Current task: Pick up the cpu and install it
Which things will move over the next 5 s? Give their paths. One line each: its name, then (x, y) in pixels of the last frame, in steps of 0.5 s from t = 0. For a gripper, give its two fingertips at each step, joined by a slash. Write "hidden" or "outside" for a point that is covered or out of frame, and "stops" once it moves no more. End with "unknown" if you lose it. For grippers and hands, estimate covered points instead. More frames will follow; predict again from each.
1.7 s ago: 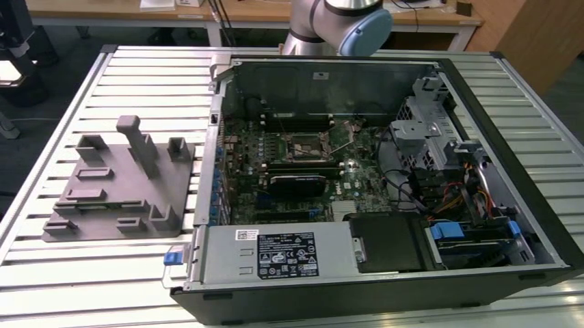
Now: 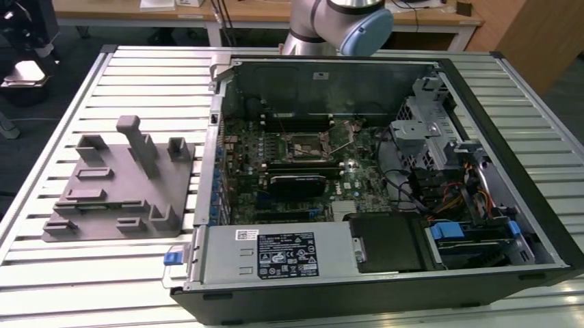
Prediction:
square silver CPU: (26, 73) (33, 73) (40, 74) (48, 74) (58, 74) (63, 74) (67, 74) (71, 74) (74, 74) (77, 74) (81, 74)
black two-finger gripper: (10, 75)/(50, 72) (17, 75)/(57, 72) (24, 75)/(65, 72) (32, 75)/(72, 72) (41, 75)/(81, 72) (47, 75)/(87, 72) (51, 75)/(91, 72) (54, 75)/(95, 72) (57, 75)/(97, 73) (61, 75)/(101, 73) (65, 75)/(105, 73)

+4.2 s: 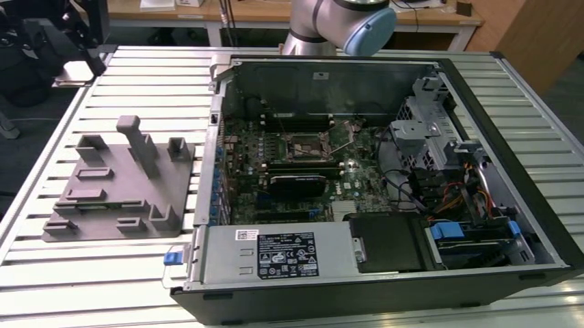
square silver CPU: (75, 74) (79, 74) (83, 74) (88, 74) (92, 74) (97, 74) (104, 73) (112, 72) (120, 72) (130, 72) (147, 72)
black two-finger gripper: (58, 75)/(99, 73) (62, 75)/(102, 73) (67, 75)/(106, 73) (71, 75)/(110, 73) (75, 75)/(114, 73) (79, 75)/(119, 73) (86, 74)/(126, 73) (94, 74)/(133, 73) (102, 74)/(141, 73) (112, 74)/(151, 73) (129, 74)/(168, 73)

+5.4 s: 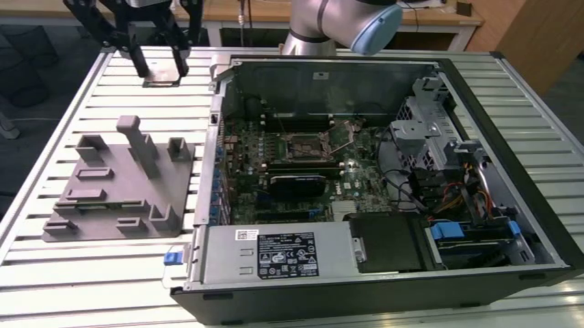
square silver CPU: (162, 73) (180, 75) (198, 75) (215, 74) (232, 72) (249, 70) (263, 69) (280, 69) (295, 69) (300, 69) (303, 69)
black two-finger gripper: (143, 75)/(182, 74) (162, 76)/(201, 75) (180, 76)/(218, 75) (197, 75)/(235, 75) (214, 74)/(251, 74) (230, 73)/(268, 73) (246, 72)/(282, 72) (262, 72)/(298, 72) (277, 72)/(314, 72) (282, 72)/(319, 72) (285, 72)/(321, 72)

